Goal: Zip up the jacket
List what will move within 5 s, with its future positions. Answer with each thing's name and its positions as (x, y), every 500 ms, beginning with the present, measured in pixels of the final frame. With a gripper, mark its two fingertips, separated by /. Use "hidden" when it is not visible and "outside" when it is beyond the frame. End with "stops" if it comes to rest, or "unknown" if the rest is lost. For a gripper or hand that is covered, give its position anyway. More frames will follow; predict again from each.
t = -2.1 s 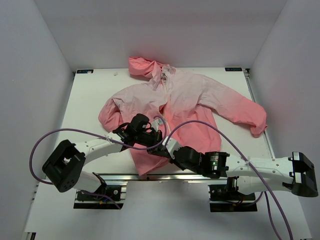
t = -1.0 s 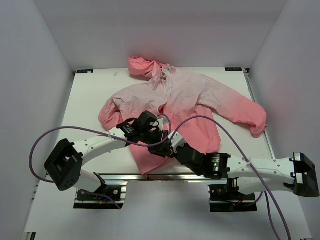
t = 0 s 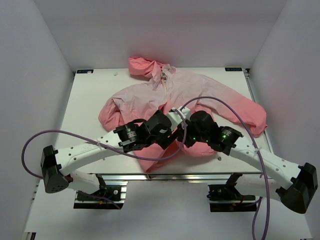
pink hooded jacket: (178, 112) (178, 112) (178, 112) (178, 112) (178, 112) (178, 112) (178, 112) (178, 113) (180, 111) (182, 107) (184, 108)
robot's left gripper: (159, 125)/(170, 138) (156, 129)/(165, 143) (161, 133)/(169, 147) (165, 135)/(170, 145) (168, 140)/(168, 142) (168, 143)/(168, 143) (167, 143)/(167, 143) (164, 148)/(164, 148) (157, 150)/(157, 150) (149, 146)/(149, 146) (141, 152)/(146, 153)
robot's right gripper: (177, 139)/(177, 139) (174, 140)/(174, 140) (174, 141)/(174, 141) (174, 141)/(174, 141) (173, 141)/(173, 141) (173, 139)/(173, 139) (171, 130)/(171, 130) (175, 104)/(175, 104) (179, 66)/(179, 66) (181, 57)/(181, 57) (188, 71)/(188, 71)

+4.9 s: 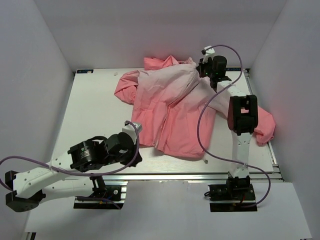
pink hooded jacket: (186, 105) (177, 119) (176, 122) (176, 122) (176, 122) (176, 123) (176, 123) (176, 122) (176, 123) (176, 125) (176, 129)
robot's left gripper: (142, 158)/(142, 158) (139, 115)/(155, 114) (151, 76)/(162, 71) (164, 78)/(172, 74) (172, 78)/(176, 77) (175, 79)/(175, 79) (169, 78)/(178, 77) (141, 76)/(155, 77) (164, 100)/(176, 107) (172, 105)/(172, 105) (168, 112)/(168, 112)
robot's right gripper: (196, 68)/(196, 68) (175, 85)/(175, 85) (178, 90)/(178, 90) (178, 78)/(178, 78) (176, 80)/(176, 80) (176, 89)/(176, 89) (179, 88)/(179, 88) (175, 84)/(175, 84) (174, 89)/(174, 89) (176, 87)/(176, 87) (173, 88)/(173, 88)

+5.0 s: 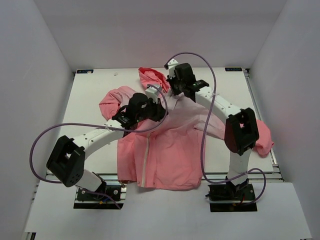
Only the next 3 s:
pink hooded jacket: (177, 130) (177, 131) (177, 131) (177, 131) (177, 131) (175, 119) (175, 117)
robot's left gripper: (168, 113)/(168, 113) (165, 122)/(165, 122) (159, 121)/(171, 122) (144, 101)/(156, 100) (151, 110)/(152, 110) (138, 93)/(139, 92) (121, 76)/(133, 71)
robot's right gripper: (173, 88)/(173, 88) (181, 67)/(181, 67) (193, 67)/(196, 66) (190, 90)/(204, 89) (192, 110)/(202, 110) (203, 99)/(212, 101) (207, 77)/(221, 80)

